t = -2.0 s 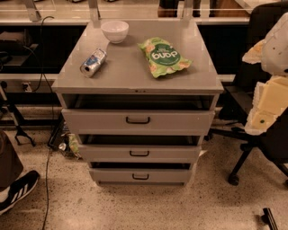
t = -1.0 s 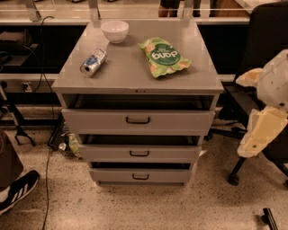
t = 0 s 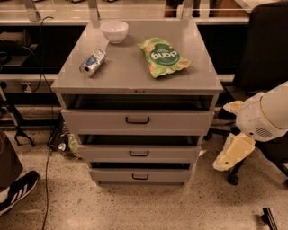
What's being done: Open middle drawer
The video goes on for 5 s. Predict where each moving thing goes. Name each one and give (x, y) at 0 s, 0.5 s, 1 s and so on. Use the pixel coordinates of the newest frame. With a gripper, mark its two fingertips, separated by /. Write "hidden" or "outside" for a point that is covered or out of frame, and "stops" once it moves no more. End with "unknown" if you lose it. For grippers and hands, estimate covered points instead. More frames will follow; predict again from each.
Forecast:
robot gripper: (225, 107)/(216, 168) (214, 117)/(202, 170) (208, 121)/(195, 171) (205, 125)/(191, 173) (202, 132)/(188, 176) (201, 138)/(186, 179) (200, 140)/(185, 180) (193, 144)/(177, 181) (184, 147)/(168, 181) (179, 146)/(164, 178) (173, 144)/(159, 173)

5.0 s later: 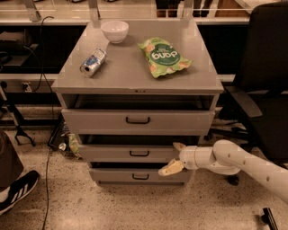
robot gripper: (173, 144)/(159, 173) (170, 141)/(156, 167) (168, 139)/(154, 163) (163, 144)/(157, 156) (158, 151)/(156, 156) (167, 151)/(161, 163) (192, 155)/(175, 185) (197, 161)/(181, 195) (196, 160)/(180, 195) (184, 155)/(173, 193) (171, 149)/(163, 190)

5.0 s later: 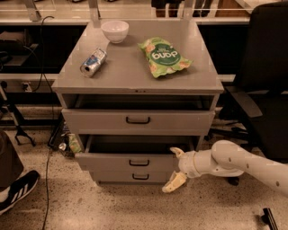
robot gripper: (171, 149)/(163, 190) (168, 142)/(160, 183) (169, 139)/(160, 179) (169, 137)/(163, 178) (171, 137)/(168, 176) (176, 136)/(173, 174) (184, 137)/(176, 174) (184, 144)/(175, 177) (184, 152)/(177, 173) (184, 157)/(178, 171) (184, 159)/(179, 172)

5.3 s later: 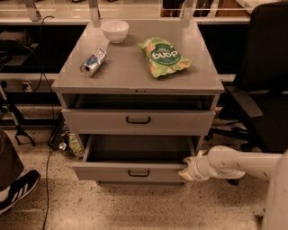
robot gripper: (184, 160)/(179, 173) (188, 160)/(178, 182) (192, 160)/(178, 191) (196, 161)/(179, 199) (198, 164)/(181, 201) (199, 166)/(182, 198) (198, 167)/(186, 188) (198, 168)/(189, 183) (198, 168)/(188, 184) (198, 168)/(183, 195) (198, 168)/(181, 204)

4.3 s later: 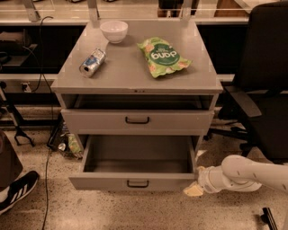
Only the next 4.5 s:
robot gripper: (198, 168)/(184, 191) (198, 168)/(182, 201) (193, 168)/(178, 208) (188, 170)/(175, 212) (188, 170)/(175, 212) (189, 170)/(175, 210) (188, 172)/(177, 200) (187, 174)/(178, 195) (187, 173)/(176, 204) (187, 173)/(176, 212)

